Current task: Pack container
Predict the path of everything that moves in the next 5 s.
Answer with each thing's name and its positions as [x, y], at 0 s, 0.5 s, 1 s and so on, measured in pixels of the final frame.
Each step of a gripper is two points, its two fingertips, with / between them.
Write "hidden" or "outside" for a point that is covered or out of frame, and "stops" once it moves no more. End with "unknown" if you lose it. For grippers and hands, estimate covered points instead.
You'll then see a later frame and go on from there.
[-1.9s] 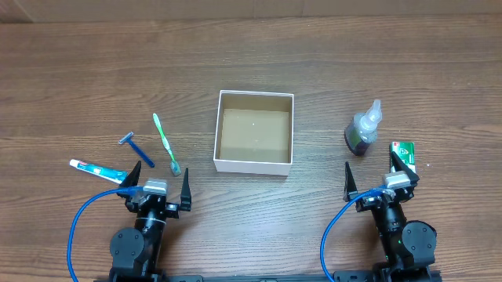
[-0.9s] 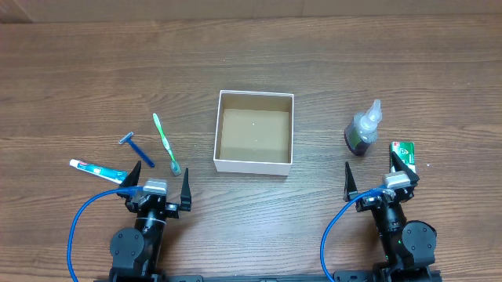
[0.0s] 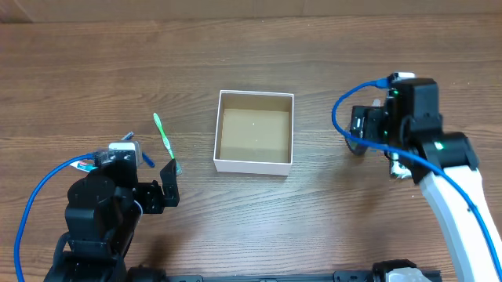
clear pump bottle with dark liquid: [363, 129] [363, 129] [363, 129] [363, 129] [340, 104] hidden hidden hidden [240, 114] stops
robot's right gripper: [357, 118]/[401, 116] [351, 127]/[389, 126] [351, 130]/[384, 128] [359, 128]/[375, 127] [358, 125]/[375, 124] [251, 98]/[269, 94] [238, 106]/[254, 104] [231, 116]/[268, 109] [431, 101]/[476, 123] [404, 137]/[442, 148] [388, 156]/[425, 162]

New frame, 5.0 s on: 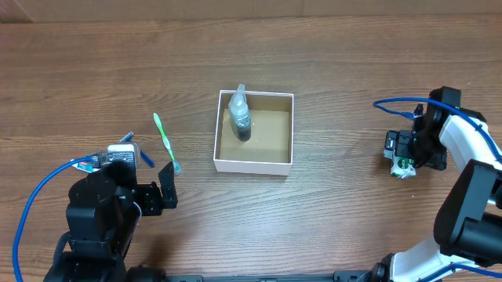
green soap packet: [402, 159] [402, 159] [402, 159] [401, 155] [365, 138] [303, 132] [278, 130] stops
white open cardboard box: [254, 132] [254, 132] [254, 132] [254, 132] [258, 132] [264, 132] stops
robot's left gripper: [123, 167]/[170, 166] [123, 168]/[171, 167] [123, 169]/[171, 167] [123, 169]/[171, 168] [123, 169]/[170, 168] [123, 169]/[170, 168] [123, 169]/[170, 168] [127, 151]/[172, 140] [140, 142]/[178, 125] [157, 151]/[183, 133] [169, 149]/[173, 147]
robot's right gripper: [388, 156]/[425, 162] [385, 157]/[421, 161] [387, 159]/[417, 162] [393, 157]/[410, 159] [312, 105]/[332, 103] [272, 118]/[290, 117] [314, 91]/[361, 96] [364, 133]/[409, 145] [396, 130]/[434, 150] stops

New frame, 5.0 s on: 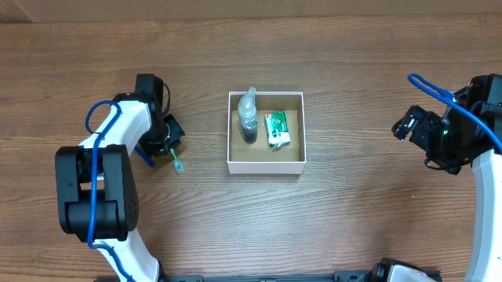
green toothbrush: [169, 143] [191, 86] [271, 135] [262, 136] [257, 136] stops
blue razor: [137, 150] [137, 150] [137, 150] [137, 150] [137, 150] [141, 148] [149, 143] [155, 134] hidden hidden [260, 141]
robot's left gripper: [169, 149]/[173, 147] [195, 86]/[196, 86] [265, 131]/[275, 136] [177, 93]/[218, 93] [120, 154]/[150, 132] [141, 156]/[167, 137] [153, 150]/[157, 148] [159, 137]/[160, 137] [260, 119]/[260, 119] [243, 124]/[263, 132] [76, 167]/[101, 131]

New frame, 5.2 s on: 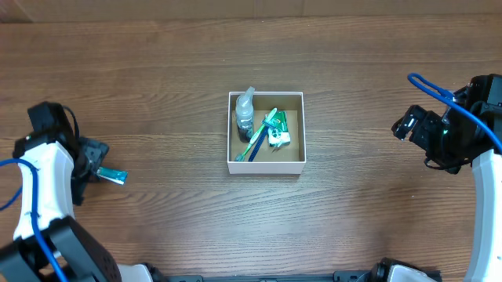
teal toothpaste tube: [99, 172] [99, 172] [97, 174] [129, 125] hidden [268, 139] stops
robot's left gripper: [80, 195]/[97, 159] [90, 192]/[106, 162] [99, 176]/[99, 175] [124, 114]/[124, 114] [246, 113]/[246, 113] [268, 131]/[271, 133] [216, 78]/[256, 88] [123, 79]/[168, 68] [106, 139]/[157, 131] [110, 211]/[158, 203] [110, 211]/[158, 203]
robot's right gripper: [395, 131]/[432, 152] [394, 132]/[432, 153] [394, 132]/[432, 152] [394, 131]/[432, 152] [395, 131]/[432, 152] [395, 131]/[432, 152] [348, 103]/[391, 105] [330, 92]/[371, 90] [359, 128]/[405, 127] [362, 184]/[406, 186] [365, 181]/[409, 180]

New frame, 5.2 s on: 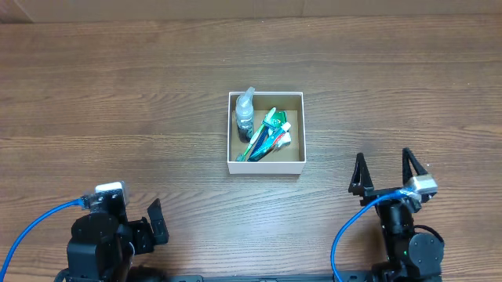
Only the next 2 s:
robot's left gripper: [110, 211]/[158, 203] [110, 211]/[158, 203] [114, 194]/[158, 184] [139, 165]/[182, 168] [139, 165]/[182, 168]
robot's right gripper: [360, 153]/[405, 149] [348, 162]/[391, 155] stops

